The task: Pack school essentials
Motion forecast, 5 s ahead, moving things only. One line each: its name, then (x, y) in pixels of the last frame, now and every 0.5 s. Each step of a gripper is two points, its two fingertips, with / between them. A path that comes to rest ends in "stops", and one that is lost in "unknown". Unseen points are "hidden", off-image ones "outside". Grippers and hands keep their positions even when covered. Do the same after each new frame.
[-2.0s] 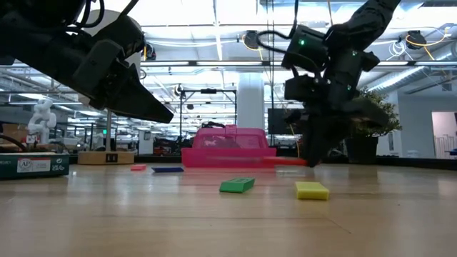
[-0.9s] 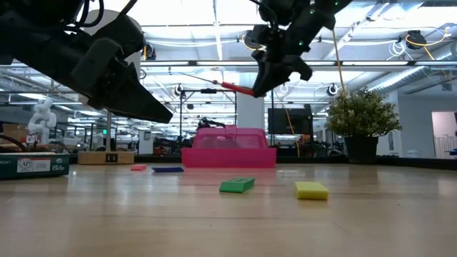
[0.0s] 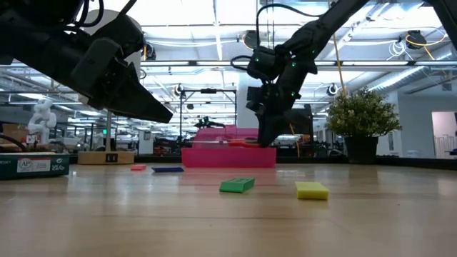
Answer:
dark blue eraser: (168, 169) (168, 169) (168, 169) (168, 169) (168, 169) (168, 169) (170, 170) (176, 160) (207, 128) (215, 121) (208, 137)
robot's left gripper: (169, 119)/(171, 116) (169, 119)/(171, 116) (168, 121)/(169, 119) (162, 148)/(164, 149) (164, 155)/(167, 158) (160, 173)/(164, 176) (162, 174)/(164, 176) (170, 163)/(172, 164) (208, 125)/(210, 126) (214, 115)/(217, 116) (209, 135)/(210, 137)
robot's right gripper: (263, 147)/(262, 146) (258, 144)/(256, 143) (256, 126)/(252, 124) (281, 91)/(276, 93) (315, 51)/(309, 56) (327, 23)/(319, 30) (327, 24)/(319, 30) (330, 29)/(322, 34) (329, 28)/(321, 34) (330, 43)/(322, 48) (329, 58)/(322, 64)

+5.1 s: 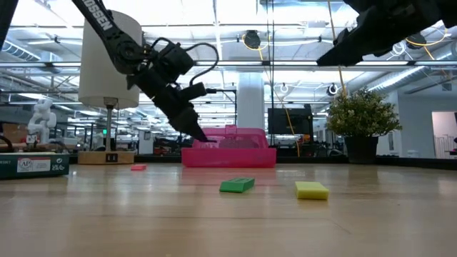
green eraser: (237, 185) (237, 185) (237, 185) (237, 185) (237, 185) (237, 185) (236, 185) (231, 183) (224, 170) (206, 133) (214, 103)
robot's left gripper: (207, 138)/(208, 140) (203, 152)/(204, 155) (205, 128)/(208, 133) (196, 105)/(198, 108) (185, 116)/(185, 119) (182, 118)/(181, 120) (182, 117)/(182, 120) (183, 117)/(182, 120) (182, 118)/(182, 120) (168, 126)/(166, 129) (163, 128)/(162, 131)
robot's right gripper: (327, 55)/(320, 61) (320, 49)/(313, 54) (294, 81)/(290, 83) (263, 100)/(251, 105) (247, 120)/(223, 128) (250, 158)/(224, 157) (253, 173)/(227, 169) (250, 181)/(236, 179) (246, 172)/(233, 170) (219, 125)/(213, 125) (219, 98)/(218, 99)

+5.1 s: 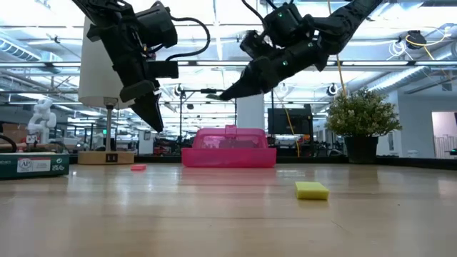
green eraser: (217, 97) (215, 88) (208, 110) (205, 134) hidden hidden hidden hidden hidden hidden hidden
robot's left gripper: (162, 128)/(161, 132) (162, 132)/(162, 134) (161, 133)/(160, 134) (159, 127)/(159, 128) (160, 127)/(159, 128) (155, 129)/(154, 130) (157, 128)/(157, 129) (157, 127)/(157, 127) (163, 117)/(165, 117) (163, 112)/(167, 111) (166, 111)/(171, 109)
robot's right gripper: (223, 96)/(223, 96) (220, 79)/(221, 80) (212, 108)/(214, 109) (209, 131)/(211, 131) (211, 133)/(215, 133) (235, 107)/(235, 109) (286, 85)/(278, 92) (315, 81)/(291, 91) (344, 121)/(293, 130) (344, 173)/(283, 173) (334, 183)/(297, 181)

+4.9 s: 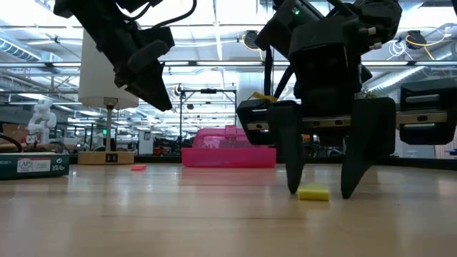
yellow eraser: (313, 191) (314, 192) (295, 174) (259, 112) (246, 98) (234, 85) (221, 76) (211, 82) (211, 105) (214, 124) hidden
robot's left gripper: (166, 110)/(171, 109) (163, 106)/(168, 104) (162, 106)/(167, 104) (162, 105)/(167, 104) (162, 105)/(167, 103) (162, 105)/(167, 103) (163, 104)/(168, 103) (164, 103)/(169, 102) (171, 100)/(178, 99) (171, 101)/(178, 99) (147, 117)/(154, 116)
robot's right gripper: (337, 183)/(292, 180) (324, 182)/(303, 181) (309, 167)/(290, 167) (260, 94)/(249, 96) (234, 67)/(229, 70) (225, 76)/(223, 78) (224, 71)/(225, 73) (209, 80)/(211, 82) (213, 104)/(215, 106) (216, 123)/(219, 125) (231, 93)/(233, 99)

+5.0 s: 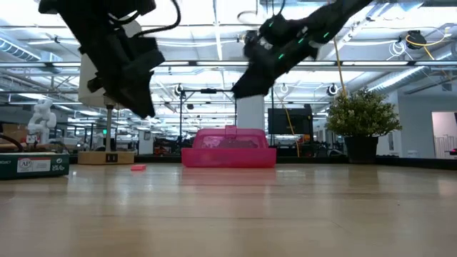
pink eraser: (139, 168) (139, 168) (139, 168) (139, 168) (139, 167) (143, 161) (153, 142) (172, 126) (188, 113) (197, 118) (201, 141)
robot's left gripper: (147, 117)/(154, 116) (126, 147)/(147, 141) (128, 168)/(151, 164) (129, 169)/(150, 166) (132, 173)/(150, 172) (139, 169)/(147, 169) (152, 144)/(159, 143) (173, 128)/(179, 127) (190, 107)/(194, 107) (201, 111)/(203, 112) (202, 141)/(204, 143)
robot's right gripper: (231, 93)/(233, 99) (297, 63)/(294, 69) (312, 65)/(308, 71) stops

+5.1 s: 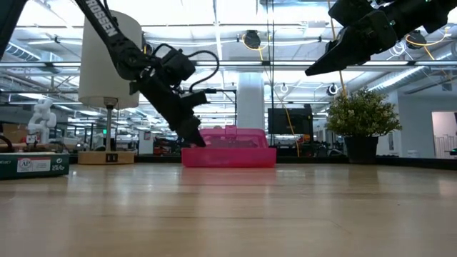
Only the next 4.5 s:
robot's left gripper: (204, 143)/(206, 145) (202, 152)/(204, 154) (200, 139)/(205, 146) (169, 108)/(170, 109) (94, 115)/(67, 111) (67, 117)/outside (55, 137)/outside (66, 144)/outside (58, 159)/outside (61, 171)/outside

